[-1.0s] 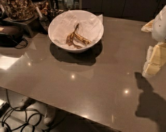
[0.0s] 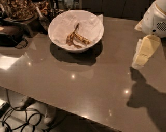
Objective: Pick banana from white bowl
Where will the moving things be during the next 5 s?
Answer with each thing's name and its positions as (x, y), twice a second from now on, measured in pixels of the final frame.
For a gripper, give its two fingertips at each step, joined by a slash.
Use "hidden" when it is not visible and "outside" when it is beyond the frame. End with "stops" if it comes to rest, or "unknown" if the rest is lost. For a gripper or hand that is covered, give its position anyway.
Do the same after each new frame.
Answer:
robot gripper: (136, 68)/(136, 29) (126, 61)/(129, 26) (117, 54)/(122, 23) (108, 49)/(116, 21) (101, 46)/(110, 19) (90, 39)/(101, 17) (81, 34)/(94, 16) (79, 34)/(92, 18) (76, 34)/(91, 21) (76, 36)/(89, 25) (77, 38)/(89, 29)

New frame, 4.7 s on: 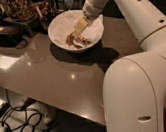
overripe spotted banana: (82, 38) (82, 38) (82, 38) (82, 38) (82, 38) (82, 38) (82, 38) (83, 38) (83, 36) (83, 33) (81, 32)
robot gripper: (76, 37)/(89, 27) (77, 39)/(89, 30) (80, 39)/(89, 33) (79, 41)/(88, 35) (80, 42)/(86, 37) (81, 43)/(85, 39) (82, 43)/(85, 39) (82, 43)/(85, 39) (83, 40)/(85, 36) (82, 37)/(85, 33) (81, 36)/(84, 31)

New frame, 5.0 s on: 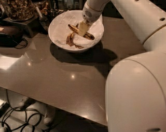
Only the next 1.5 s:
overripe spotted banana: (81, 32) (80, 33) (78, 34) (77, 35)
robot gripper: (81, 36)/(84, 31) (79, 37)/(82, 32) (78, 38)/(81, 33) (77, 38)/(80, 34)

